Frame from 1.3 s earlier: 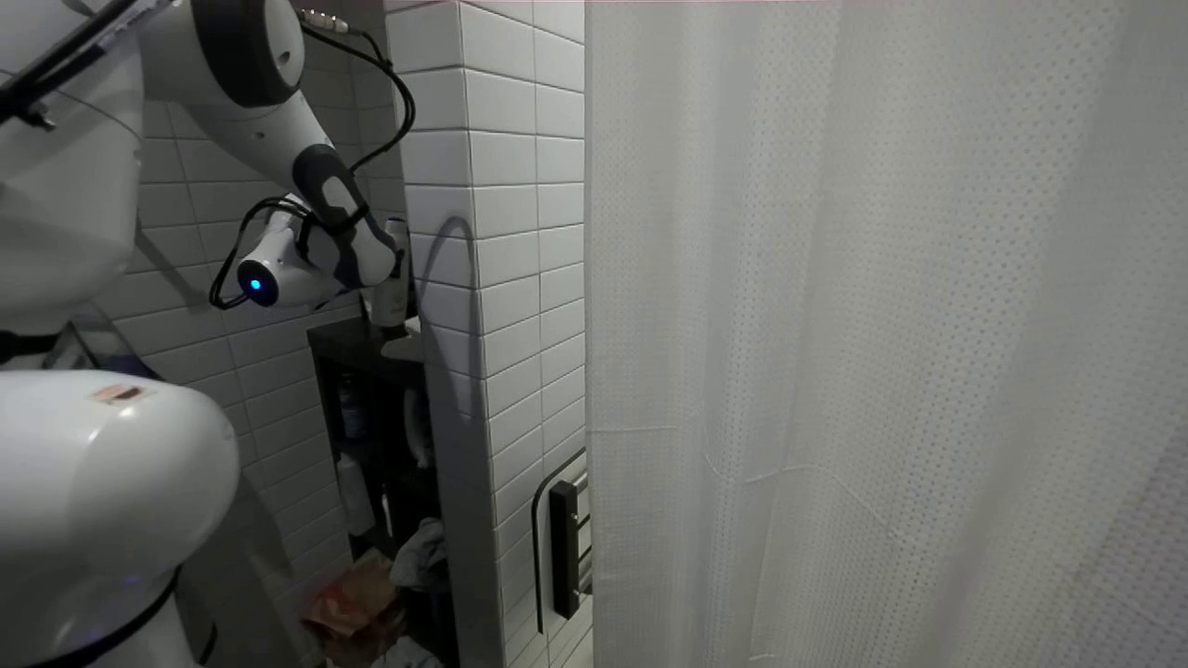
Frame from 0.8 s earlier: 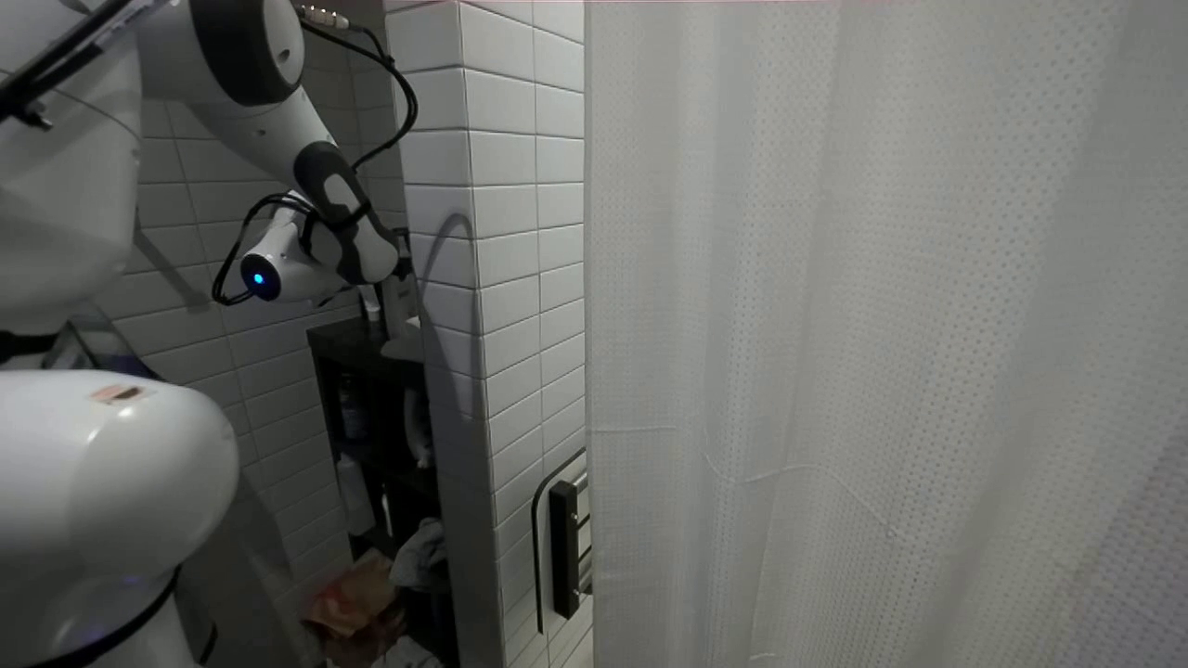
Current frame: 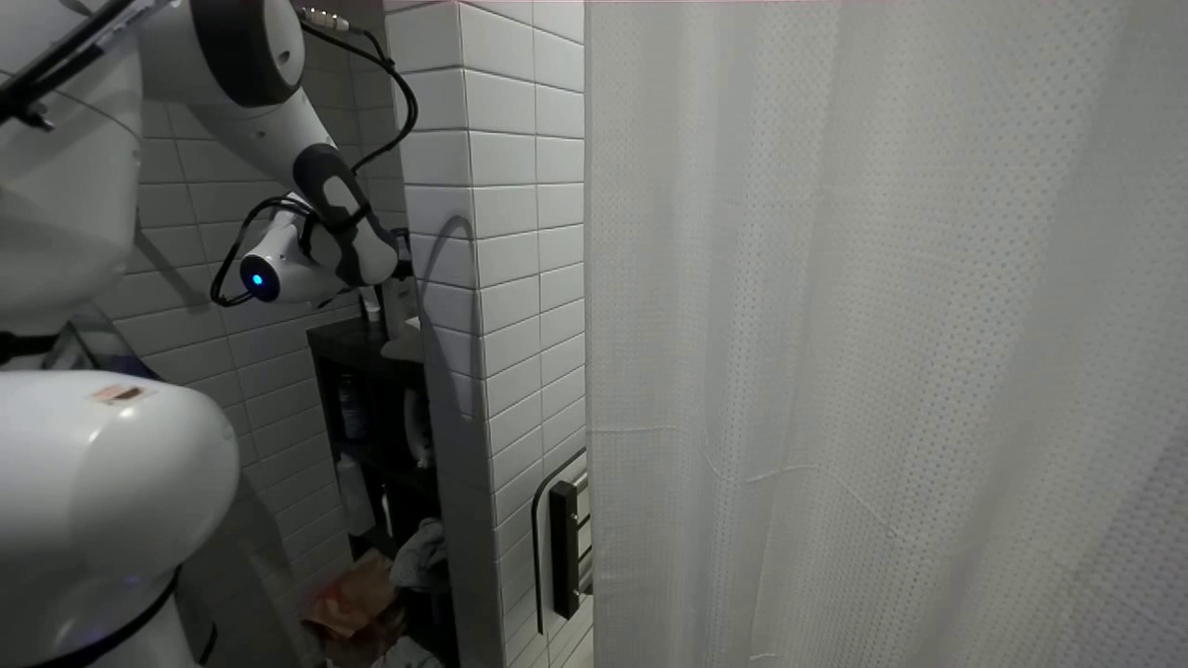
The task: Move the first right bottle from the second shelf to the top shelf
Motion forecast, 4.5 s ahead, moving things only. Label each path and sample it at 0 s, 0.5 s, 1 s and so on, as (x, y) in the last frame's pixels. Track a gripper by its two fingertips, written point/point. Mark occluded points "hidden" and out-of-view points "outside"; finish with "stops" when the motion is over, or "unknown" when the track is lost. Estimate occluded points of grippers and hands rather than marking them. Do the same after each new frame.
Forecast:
gripper: (374, 256)/(411, 263) (374, 256)/(411, 263) (373, 259)/(410, 265) (374, 261)/(411, 266) (372, 275)/(410, 280) (336, 282)/(378, 288) (317, 291)/(363, 298) (332, 315)/(379, 322) (345, 356)/(394, 363) (414, 391)/(463, 396)

